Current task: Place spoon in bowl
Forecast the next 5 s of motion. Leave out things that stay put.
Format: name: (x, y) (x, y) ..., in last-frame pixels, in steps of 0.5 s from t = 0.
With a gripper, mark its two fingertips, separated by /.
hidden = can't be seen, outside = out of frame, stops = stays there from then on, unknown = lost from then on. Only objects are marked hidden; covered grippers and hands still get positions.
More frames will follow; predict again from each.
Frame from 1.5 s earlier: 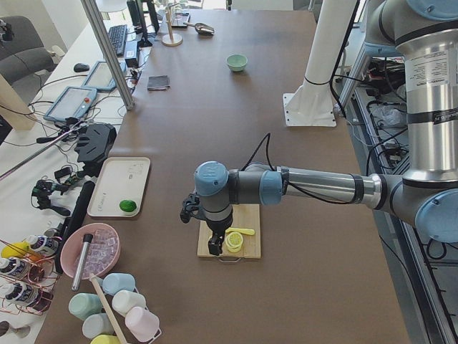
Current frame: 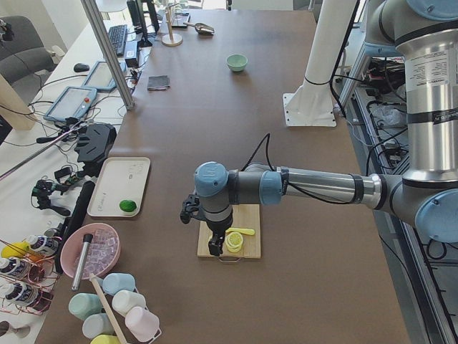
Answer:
robot's left gripper: (220, 252)/(228, 228) (219, 252)/(228, 227) (216, 247)/(225, 223) (211, 234)/(221, 210) (208, 216)/(216, 194) (211, 203)/(218, 182) (214, 197)/(220, 177) (214, 197)/(219, 177) (215, 197)/(220, 178) (217, 199)/(221, 183) (216, 199)/(219, 185)
robot's right gripper: (230, 12)/(229, 7) (230, 12)/(229, 7) (229, 13)/(228, 7) (228, 18)/(226, 13) (228, 27)/(227, 22) (230, 42)/(230, 37) (233, 52)/(232, 47) (236, 58)/(234, 53) (236, 59)/(235, 56) (234, 59)/(234, 58) (232, 64)/(232, 64)

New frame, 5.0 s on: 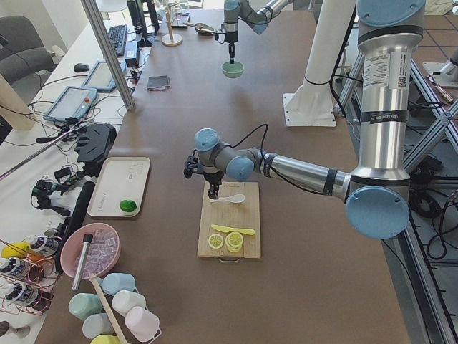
white spoon: (230, 199) (230, 199) (230, 199) (230, 198) (230, 186) (230, 155) (230, 124) (241, 105) (246, 100) stops
green bowl: (233, 69) (238, 79) (243, 89) (247, 96) (249, 99) hidden hidden (249, 102) stops
robot's left gripper: (216, 198)/(219, 185) (217, 199)/(220, 187) (218, 203)/(220, 192) (219, 204)/(221, 194) (220, 200)/(221, 196) (213, 176)/(214, 173) (219, 130)/(219, 127) (235, 107)/(235, 104) (240, 103)/(240, 101) (241, 102)/(241, 96) (240, 106)/(240, 93)
robot's right gripper: (232, 65)/(232, 65) (238, 78)/(238, 77) (244, 87)/(244, 87) (248, 91)/(248, 90) (249, 93)/(249, 91) (243, 87)/(244, 82) (230, 67)/(232, 61) (226, 49)/(227, 43) (228, 41)/(228, 35) stops

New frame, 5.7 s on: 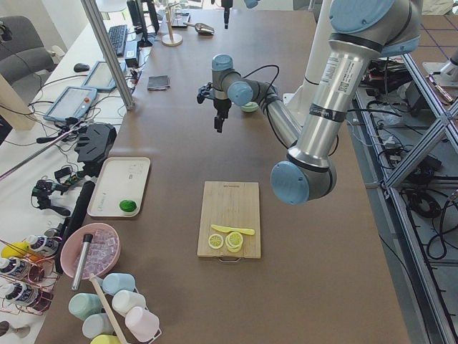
robot's left gripper: (219, 133)/(225, 120) (206, 176)/(217, 160) (206, 220)/(217, 200) (208, 232)/(216, 209) (210, 235)/(218, 212) (210, 236)/(217, 212) (210, 238)/(217, 214) (211, 243)/(218, 219) (209, 243)/(216, 218) stops
robot's right gripper: (227, 30)/(227, 24) (226, 26)/(227, 21) (225, 26)/(226, 20) (225, 24)/(226, 19) (224, 21)/(226, 16) (224, 19)/(225, 14) stops

